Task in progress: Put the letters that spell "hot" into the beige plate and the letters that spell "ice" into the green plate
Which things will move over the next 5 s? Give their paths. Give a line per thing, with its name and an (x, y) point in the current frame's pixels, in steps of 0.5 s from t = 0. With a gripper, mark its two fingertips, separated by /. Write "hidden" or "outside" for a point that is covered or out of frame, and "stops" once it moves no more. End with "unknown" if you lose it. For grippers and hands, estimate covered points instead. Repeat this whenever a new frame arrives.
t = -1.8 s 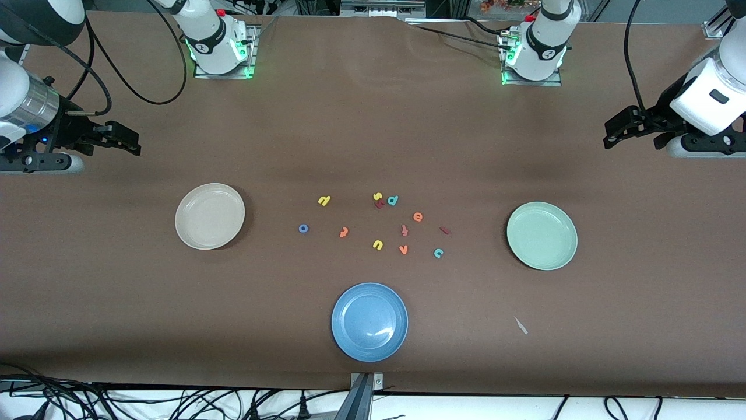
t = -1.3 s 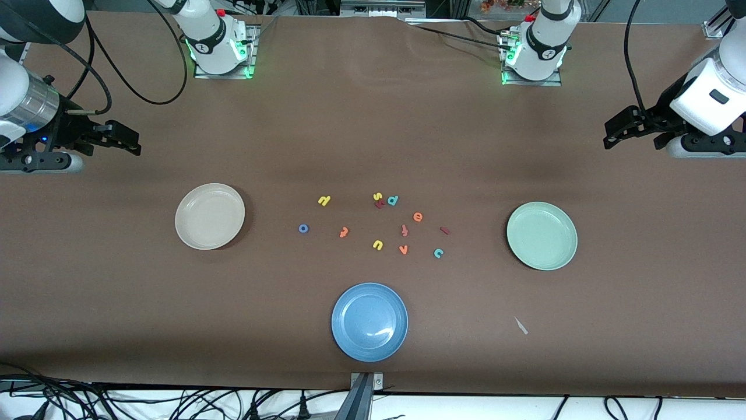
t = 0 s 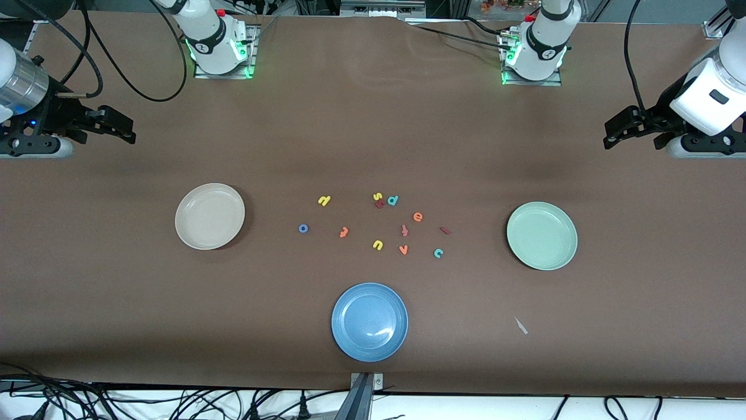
robot's left gripper: (606, 144)/(652, 144) (606, 144)/(652, 144) (606, 144)/(652, 144) (606, 144)/(652, 144) (606, 144)/(652, 144) (606, 144)/(652, 144) (606, 144)/(652, 144) (606, 144)/(652, 144) (604, 146)/(650, 146) (550, 162)/(593, 167) (490, 191)/(528, 200)

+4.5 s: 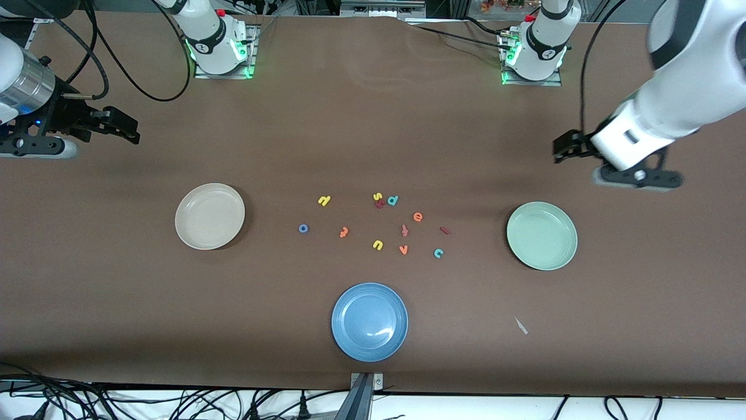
robot's left gripper: (558, 159)/(602, 163) (498, 189)/(536, 197) (440, 209)/(471, 227) (431, 230)/(451, 255) (431, 237)/(444, 261) (430, 238)/(441, 258) (433, 242)/(441, 258) (435, 245)/(440, 256) (436, 247)/(439, 254) (456, 245)/(460, 252) (509, 230)/(514, 237)
robot's right gripper: (92, 139)/(136, 140) (97, 141)/(141, 143) (151, 161)/(191, 167) (219, 196)/(254, 205) (252, 210)/(283, 219) (274, 210)/(302, 221) (286, 213)/(313, 223) (290, 218)/(315, 227) (293, 220)/(313, 227) stops

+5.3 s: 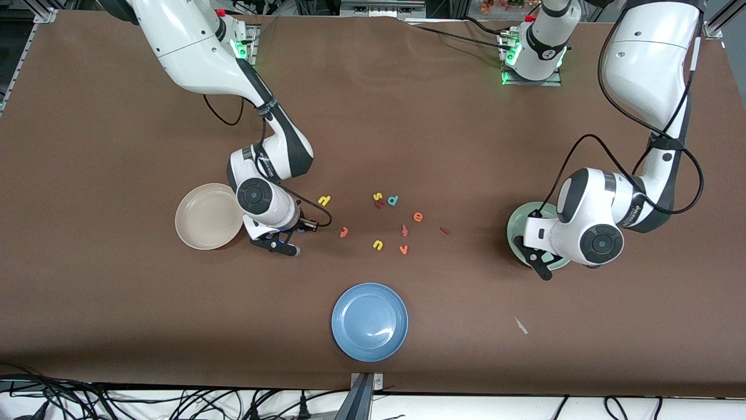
robot's left gripper: (535, 228)/(539, 234) (529, 222)/(541, 239) (491, 212)/(510, 239) (448, 205)/(470, 228) (435, 216)/(452, 235) (439, 220)/(451, 235) (440, 225)/(448, 235) (444, 227)/(449, 234) (485, 221)/(492, 228) (530, 227)/(537, 235) (516, 217)/(533, 241)
robot's right gripper: (297, 225)/(307, 228) (298, 226)/(307, 229) (287, 227)/(296, 229) (237, 225)/(247, 226) (216, 213)/(234, 214) (232, 206)/(261, 214) (286, 191)/(312, 204) (303, 196)/(328, 209) (312, 197)/(335, 210) (317, 198)/(335, 208) (321, 200)/(331, 206)

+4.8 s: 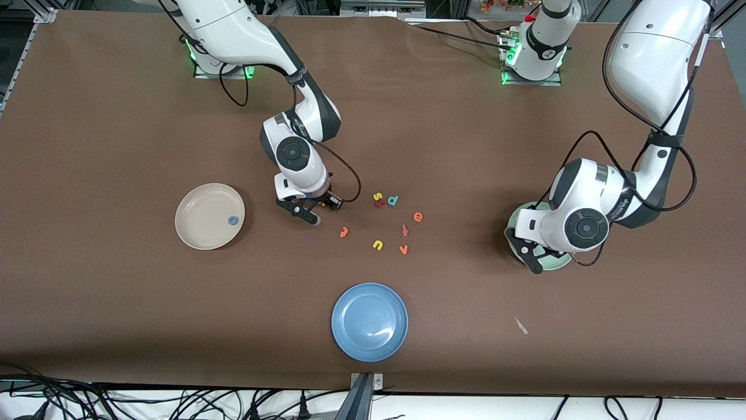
yellow letter h: hidden hidden hidden hidden (213, 196) (216, 200) (221, 206) stops
orange letter e: (417, 217) (417, 217) (417, 217) hidden hidden hidden hidden hidden hidden hidden (544, 244)
robot's left gripper: (529, 223)/(541, 240) (491, 210)/(511, 236) (434, 199)/(459, 219) (401, 202)/(427, 217) (408, 210)/(426, 221) (413, 213)/(421, 218) (423, 214)/(430, 218) (485, 222)/(491, 228) (533, 228)/(539, 235) (527, 218)/(543, 240) (530, 195)/(561, 217)
robot's right gripper: (319, 199)/(333, 207) (323, 202)/(330, 206) (299, 211)/(307, 214) (239, 210)/(248, 211) (207, 206)/(216, 206) (214, 207)/(238, 209) (269, 210)/(298, 221) (309, 220)/(336, 234) (328, 225)/(353, 240) (335, 228)/(352, 238) (341, 230)/(351, 236)

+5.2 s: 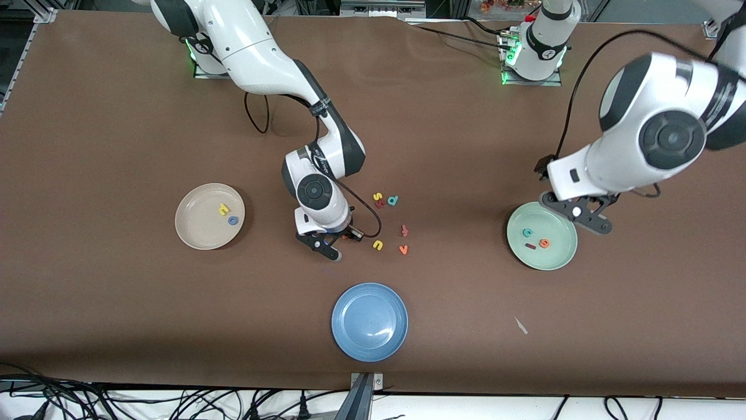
orange letter t: (344, 234) hidden (241, 224) (228, 218) (216, 213) stops
robot's left gripper: (544, 177)/(581, 196) (569, 163)/(615, 181) (617, 156)/(667, 160) (615, 149)/(664, 149) stops
robot's right gripper: (344, 232)/(350, 235) (336, 229)/(341, 232) (269, 229)/(275, 230) (212, 212)/(219, 212) (207, 209)/(230, 208) (206, 205)/(240, 208) (191, 203)/(225, 206) (135, 179)/(173, 179) (127, 160)/(166, 158) (110, 146)/(151, 145) (91, 145)/(131, 146)

